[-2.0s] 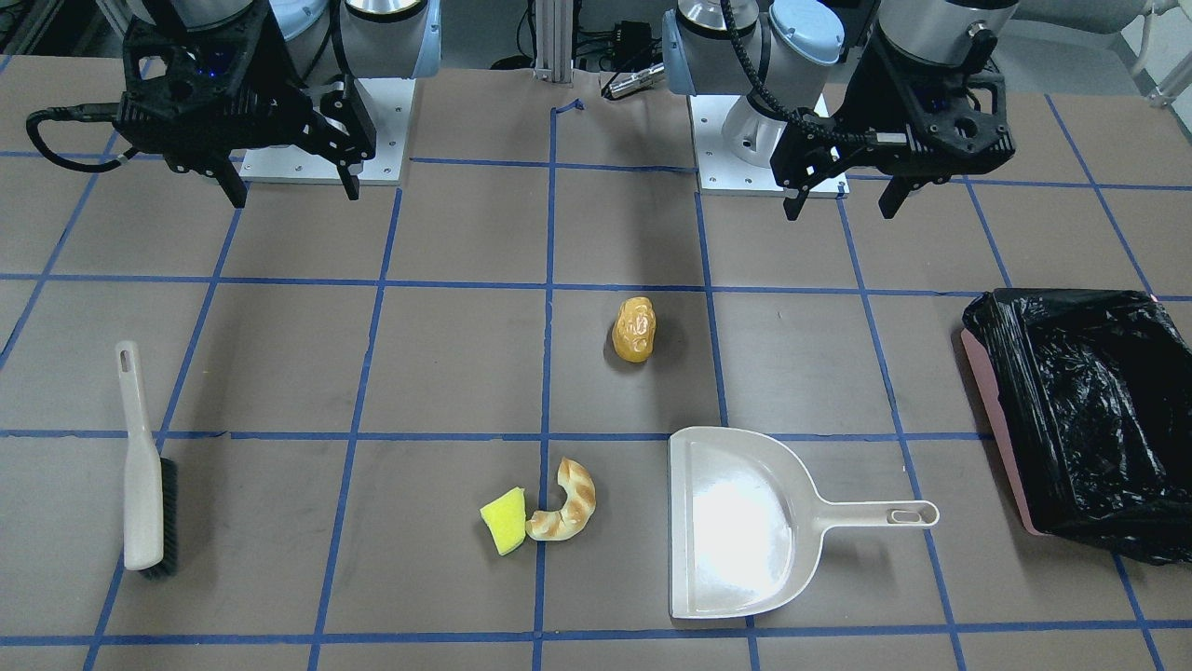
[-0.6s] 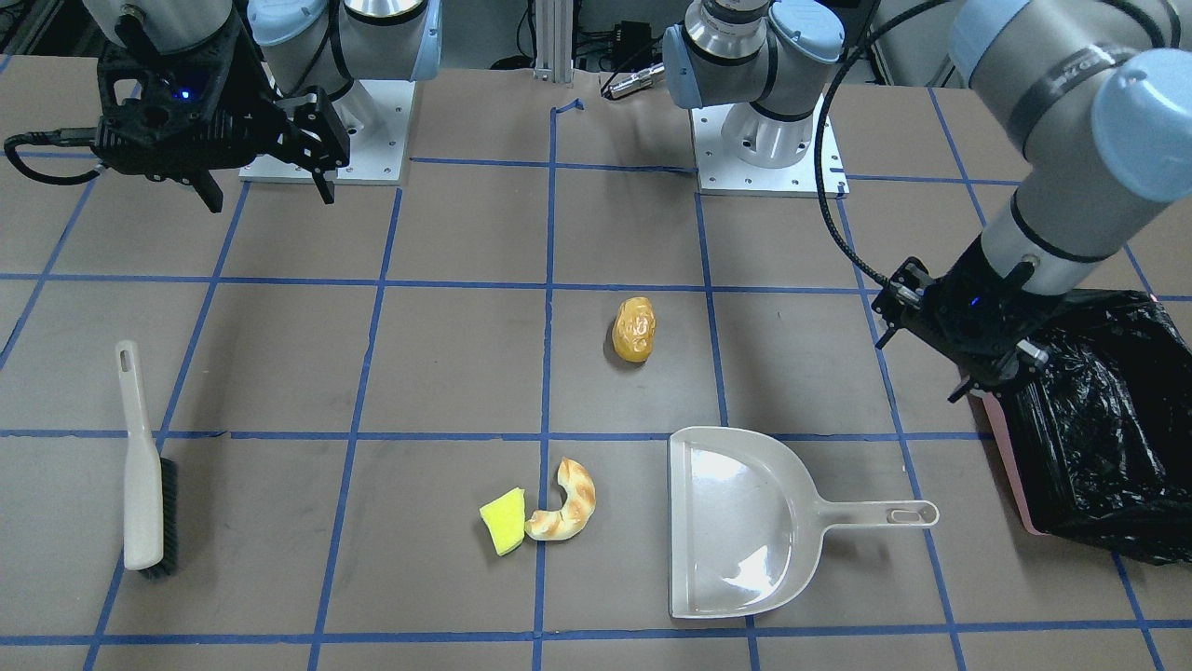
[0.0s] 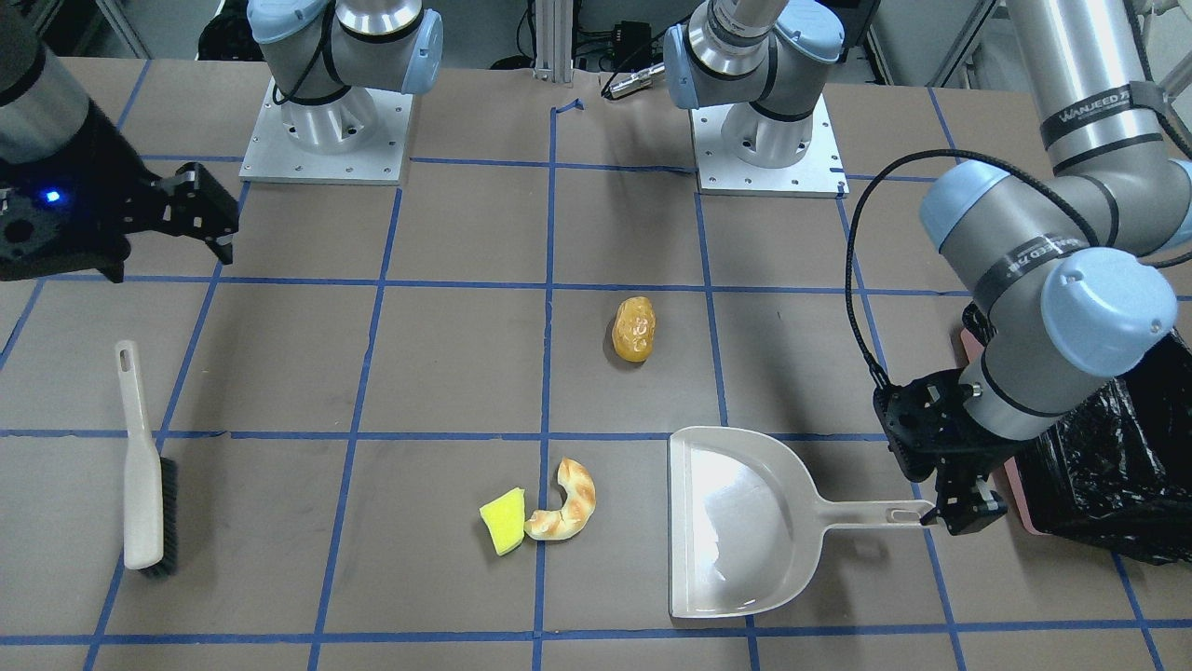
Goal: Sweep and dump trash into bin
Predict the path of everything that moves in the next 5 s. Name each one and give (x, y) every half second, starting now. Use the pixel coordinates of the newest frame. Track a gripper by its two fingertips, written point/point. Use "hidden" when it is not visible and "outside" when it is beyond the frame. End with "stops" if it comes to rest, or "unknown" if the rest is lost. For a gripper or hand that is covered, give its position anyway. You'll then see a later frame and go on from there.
white hand brush: (143, 470) (143, 470) (143, 470) (143, 470) (160, 470) (186, 471) (212, 471) (294, 468) (418, 463) (514, 466) (606, 470)
curved croissant: (568, 503) (568, 503) (568, 503) (568, 503) (568, 503) (568, 503) (568, 503) (568, 503) (568, 503) (633, 512) (705, 522)
yellow sponge piece: (505, 520) (505, 520) (505, 520) (505, 520) (505, 520) (505, 520) (505, 520) (505, 520) (505, 520) (577, 527) (659, 535)
robot's left gripper: (923, 517)/(893, 450) (903, 552)/(887, 486) (896, 550)/(877, 486) (888, 547)/(873, 495) (885, 538)/(878, 511) (883, 533)/(876, 507) (879, 524)/(873, 498) stops
robot's right gripper: (230, 259)/(129, 274) (143, 361)/(53, 386) (167, 390)/(96, 418) (167, 382)/(108, 405) (146, 391)/(122, 399) (131, 389)/(107, 394) (202, 378)/(178, 379) (333, 376)/(311, 374) (450, 377)/(431, 373) (576, 402)/(557, 398) (707, 405)/(688, 401)

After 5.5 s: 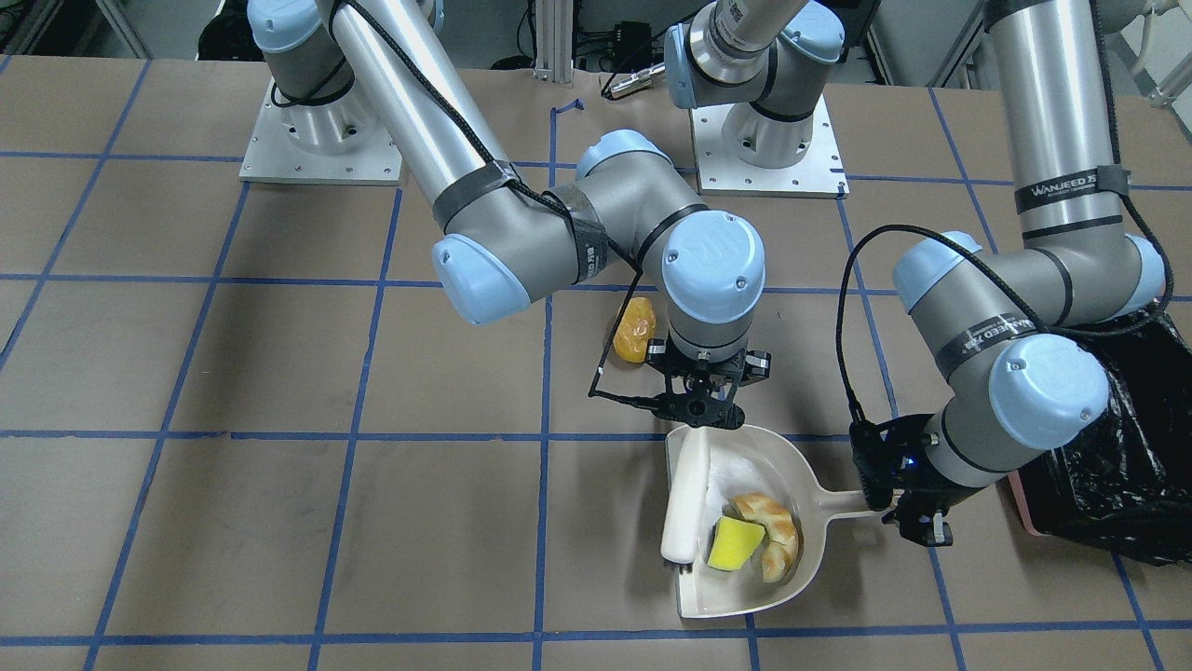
white hand brush: (689, 473) (591, 340) (601, 255) (639, 261) (665, 285) (683, 305) (658, 330) (573, 363) (488, 395) (378, 426) (264, 456)
white dustpan: (758, 518) (763, 468) (768, 403) (769, 378) (776, 376) (786, 381) (815, 385) (874, 386) (932, 388) (1002, 363) (1074, 335)
orange-brown potato: (633, 330) (633, 330) (633, 330) (660, 341) (695, 363) (731, 389) (781, 406) (851, 409) (922, 412) (1000, 391) (1079, 367)
curved croissant: (771, 531) (774, 485) (785, 420) (784, 392) (789, 390) (800, 397) (831, 400) (892, 397) (952, 394) (1020, 364) (1088, 330)
yellow sponge piece: (734, 542) (739, 494) (751, 428) (752, 400) (762, 402) (779, 413) (819, 420) (891, 421) (962, 423) hidden hidden
robot's left gripper: (885, 518)/(878, 492) (884, 479)/(879, 454) (892, 399)/(886, 377) (881, 367)/(874, 346) (882, 365)/(876, 345) (899, 367)/(891, 347) (895, 374)/(886, 354) (917, 377)/(905, 357) (1020, 352)/(1003, 330) (1122, 301)/(1101, 283) (1189, 262)/(1166, 248)
robot's right gripper: (715, 380)/(695, 377) (641, 272)/(622, 264) (639, 187)/(624, 179) (672, 209)/(657, 203) (698, 235)/(682, 234) (713, 247)/(696, 247) (677, 251)/(658, 250) (622, 266)/(602, 265) (518, 303)/(497, 301) (339, 336)/(316, 333) (182, 387)/(159, 386)

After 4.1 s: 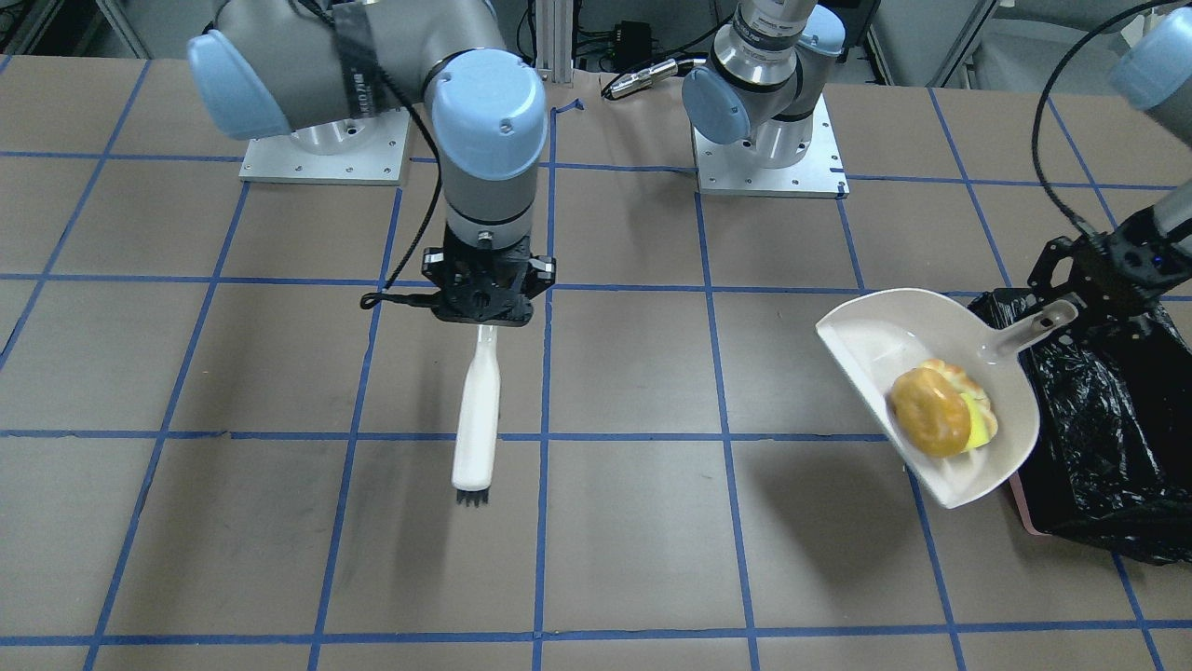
white hand brush: (479, 399) (365, 429) (251, 459) (137, 490) stops
white dustpan: (939, 388) (1010, 360) (1082, 332) (1153, 304) (1164, 295) (1163, 298) (1146, 335) (1128, 372) (1048, 428) (938, 479) (824, 522)
orange-brown potato: (929, 412) (1009, 388) (1088, 365) (1167, 341) (1126, 391) (1088, 434) (1088, 439) (1088, 444) (1096, 442) stops
curved croissant: (959, 393) (1028, 360) (1096, 327) (1164, 293) (1175, 296) (1169, 314) (1127, 373) (1086, 431) (1075, 447) stops
yellow sponge piece: (970, 423) hidden hidden hidden hidden (1185, 337) hidden hidden (1121, 408) stops
robot's left gripper: (1033, 346)/(1015, 325) (1132, 296)/(1110, 278) outside/(1170, 243) outside outside outside outside outside outside (1056, 460)/(1040, 434) (929, 499)/(915, 473)
robot's right gripper: (502, 306)/(481, 304) (316, 340)/(293, 337) (176, 391)/(152, 390) (160, 408)/(137, 408) (165, 410)/(142, 410) (167, 411)/(145, 411) (175, 411)/(134, 412) (167, 410)/(88, 409) (119, 395)/(21, 392) (138, 368)/(30, 368) (181, 303)/(72, 295)

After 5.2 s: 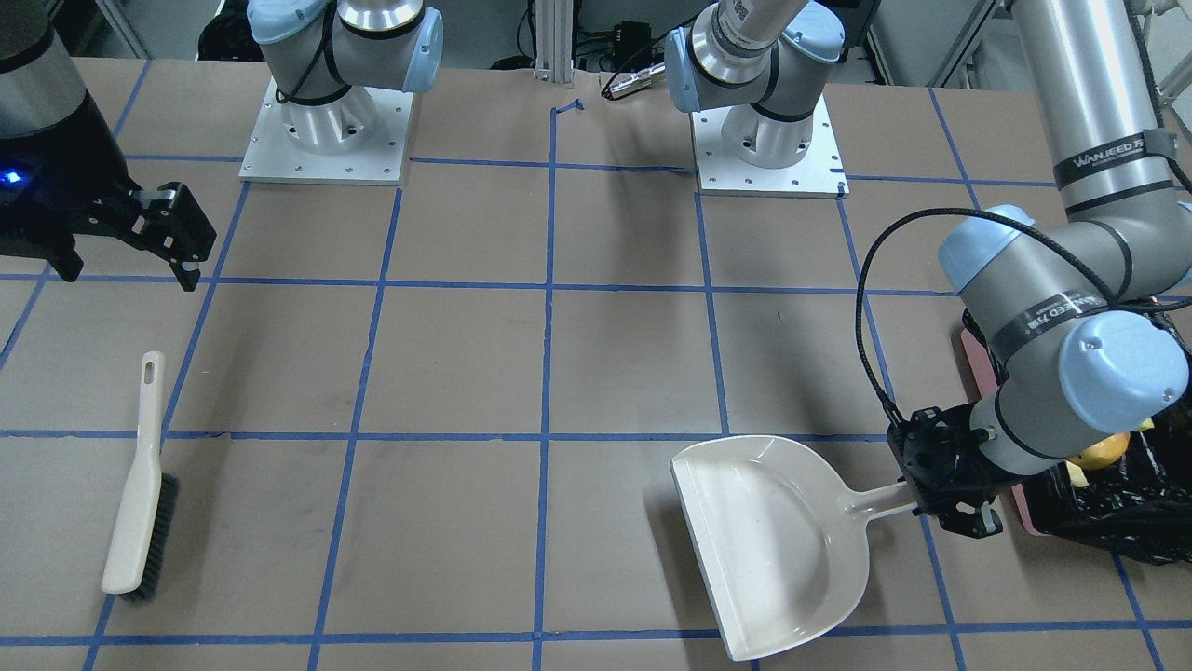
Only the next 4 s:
white dustpan: (784, 537) (775, 525) (769, 516) stops
robot's left gripper: (915, 509)/(903, 483) (901, 529)/(894, 502) (894, 524)/(888, 498) (893, 530)/(882, 486) (887, 521)/(871, 469) (844, 465)/(814, 414) (849, 382)/(795, 338) (871, 333)/(782, 304) (871, 289)/(783, 280)
robot's right gripper: (192, 287)/(83, 277) (254, 259)/(150, 247) (293, 256)/(192, 244) stops

